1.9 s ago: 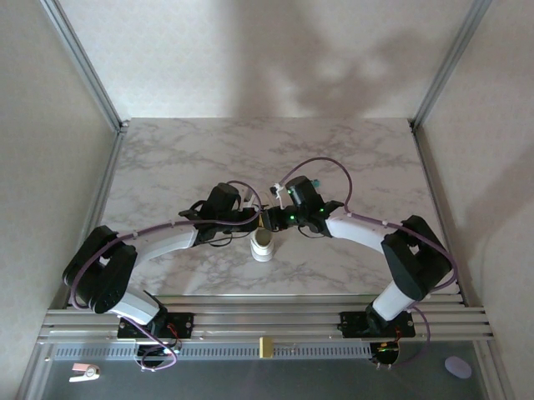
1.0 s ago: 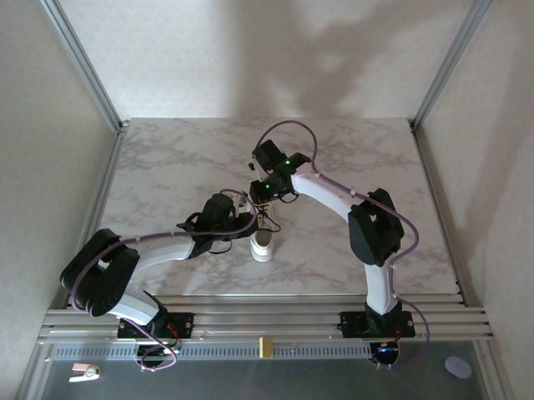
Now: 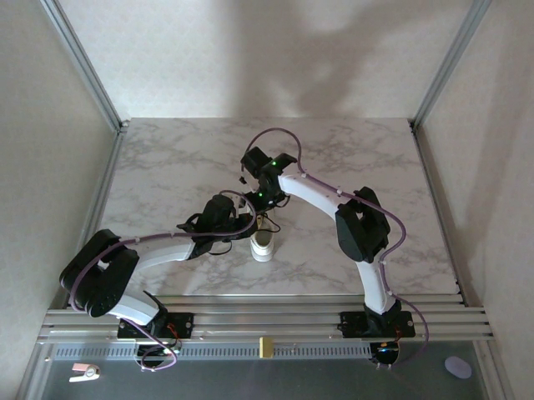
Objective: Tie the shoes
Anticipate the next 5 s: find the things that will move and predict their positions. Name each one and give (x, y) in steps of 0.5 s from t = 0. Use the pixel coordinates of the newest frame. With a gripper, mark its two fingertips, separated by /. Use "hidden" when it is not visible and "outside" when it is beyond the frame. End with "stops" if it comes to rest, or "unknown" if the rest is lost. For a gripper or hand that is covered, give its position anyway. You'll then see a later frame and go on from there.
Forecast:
black shoelace: (264, 220) (263, 219) (261, 217) (259, 219) (254, 222) (252, 223) (252, 223) (251, 216) (252, 211) (254, 208) (256, 209)
robot's left gripper: (257, 223)/(257, 223) (257, 223)/(257, 223) (255, 222)/(256, 222) (253, 218)/(258, 218) (194, 221)/(209, 212) (178, 239)/(188, 232) (183, 237)/(183, 237) (177, 199)/(177, 198) (149, 187)/(149, 187) (137, 184)/(138, 184) (135, 186)/(135, 186)
robot's right gripper: (257, 211)/(258, 211) (260, 202)/(260, 202) (283, 193)/(283, 193) (302, 191)/(302, 191) (297, 191)/(297, 191) (296, 192)/(296, 192) (295, 193)/(295, 193) (308, 184)/(308, 184) (334, 182)/(334, 182) (356, 187)/(356, 187) (369, 198)/(369, 198)

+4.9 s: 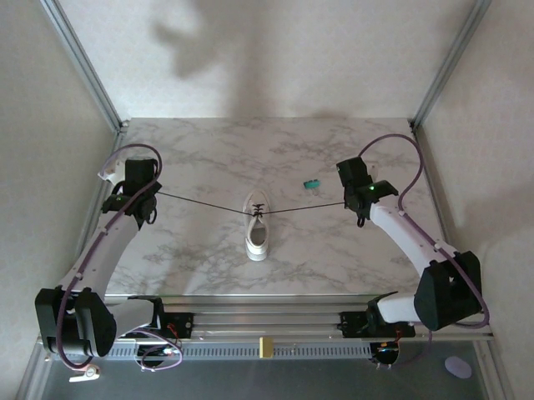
black shoelace: (256, 209) (257, 210) (257, 211) (256, 211) (256, 212) (251, 210) (247, 209) (242, 208) (239, 208) stops
robot's left gripper: (135, 185)/(135, 185) (133, 190)/(133, 190) (132, 192)/(132, 192) (127, 198)/(128, 198) (144, 192)/(145, 192) (172, 185)/(173, 185) (189, 174)/(189, 174) (185, 170)/(185, 170) (182, 171)/(183, 170) (179, 182)/(180, 182) (189, 190)/(189, 189)
robot's right gripper: (367, 196)/(367, 196) (375, 203)/(375, 203) (377, 203)/(377, 203) (384, 204)/(384, 204) (353, 194)/(353, 194) (320, 181)/(320, 181) (284, 187)/(284, 187) (244, 196)/(244, 196) (231, 186)/(231, 186) (214, 190)/(214, 190) (214, 207)/(214, 207)

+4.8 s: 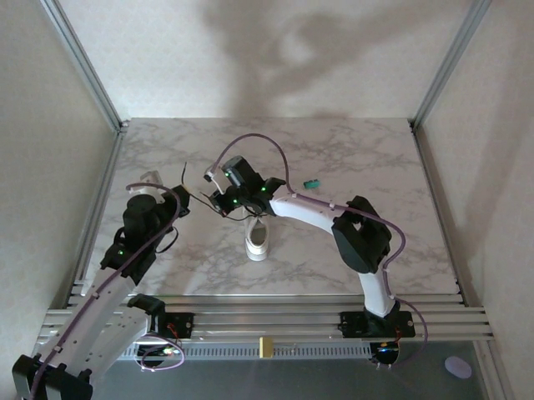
black shoelace: (233, 208) (238, 207) (242, 207) (247, 206) (251, 204) (253, 202) stops
robot's left gripper: (183, 186)/(183, 186) (191, 190)/(191, 190) (193, 190)/(194, 190) (215, 171)/(215, 171) (239, 157)/(239, 157) (267, 158)/(267, 158) (268, 160)/(268, 160) (267, 162)/(268, 162) (263, 172)/(268, 174) (280, 196)/(282, 197) (279, 197)/(282, 199)
robot's right gripper: (212, 200)/(212, 200) (214, 211)/(216, 210) (224, 206)/(228, 202) (264, 179)/(271, 177) (280, 172)/(288, 171) (275, 157)/(286, 160) (272, 148)/(279, 153) (274, 150)/(274, 150) (273, 150)/(273, 150) (281, 163)/(281, 163) (281, 165)/(281, 165)

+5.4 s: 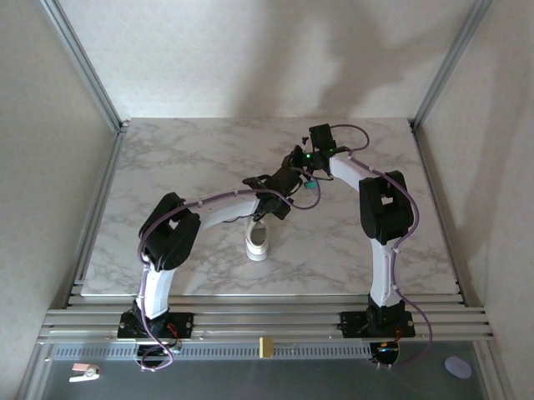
white sneaker: (257, 226) (257, 226) (257, 226) (257, 226) (256, 226) (264, 225) (268, 224) (268, 224) (268, 224) (266, 223) (259, 220)
black shoelace: (257, 205) (258, 204) (258, 203) (259, 202) (258, 200) (267, 199) (274, 200) (275, 202) (273, 199) (270, 196) (261, 193)
robot's left gripper: (279, 201)/(282, 204) (275, 205)/(278, 207) (272, 204)/(272, 204) (272, 190)/(272, 190) (259, 190)/(259, 190) (259, 188)/(259, 188) (261, 188)/(277, 194) (278, 196)/(291, 204) (281, 203)/(281, 203) (272, 197)/(272, 197) (261, 193)/(262, 193)
robot's right gripper: (282, 167)/(282, 167) (282, 168)/(282, 168) (281, 168)/(281, 168) (282, 166)/(282, 166) (284, 168)/(284, 168) (287, 158)/(287, 158) (282, 156)/(282, 156) (287, 161)/(287, 161) (287, 161)/(287, 161) (273, 149)/(273, 149) (265, 143)/(265, 143)

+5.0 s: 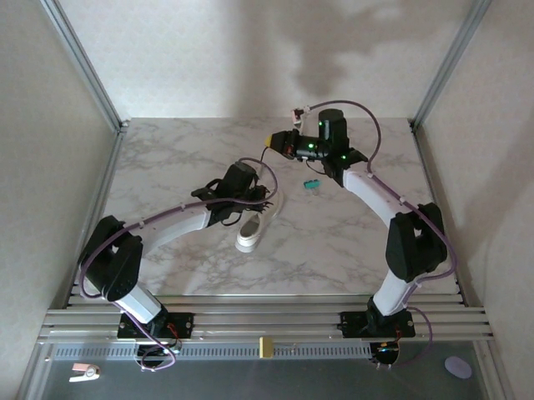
white sneaker: (259, 220) (250, 219) (250, 219) (248, 223) (245, 226) (251, 227) (263, 227) stops
black shoelace: (261, 193) (259, 194) (259, 198) (254, 202) (249, 207) (253, 208) (262, 207) (262, 207) (263, 210) (260, 214) (256, 218)
robot's left gripper: (261, 192)/(262, 193) (251, 191)/(252, 191) (248, 194)/(249, 194) (240, 208)/(240, 208) (232, 218)/(232, 217) (252, 218)/(252, 218) (262, 200)/(262, 200) (259, 205)/(259, 204) (255, 202)/(256, 202) stops
robot's right gripper: (265, 143)/(265, 143) (281, 150)/(281, 150) (296, 163)/(296, 163) (281, 187)/(281, 187) (274, 191)/(274, 191) (279, 188)/(279, 188) (283, 176)/(283, 176) (278, 173)/(278, 173) (288, 199)/(288, 199) (260, 231)/(260, 231) (231, 246)/(231, 246)

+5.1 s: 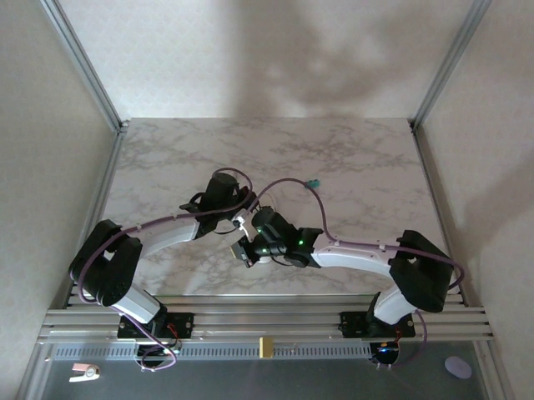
robot's left gripper: (256, 199)/(256, 199) (256, 200)/(256, 200) (257, 204)/(257, 204) (259, 202)/(259, 202) (259, 202)/(259, 202) (259, 202)/(260, 202) (259, 202)/(260, 202) (260, 203)/(260, 202) (257, 202)/(261, 198) (228, 204)/(236, 198) (240, 236)/(244, 235)
robot's right gripper: (232, 248)/(232, 248) (241, 233)/(253, 225) (265, 215)/(272, 212) (258, 211)/(264, 206) (259, 210)/(263, 207) (260, 213)/(264, 209) (256, 213)/(261, 209) (256, 212)/(260, 209) (257, 209)/(257, 209) (261, 206)/(261, 206) (267, 205)/(267, 205)

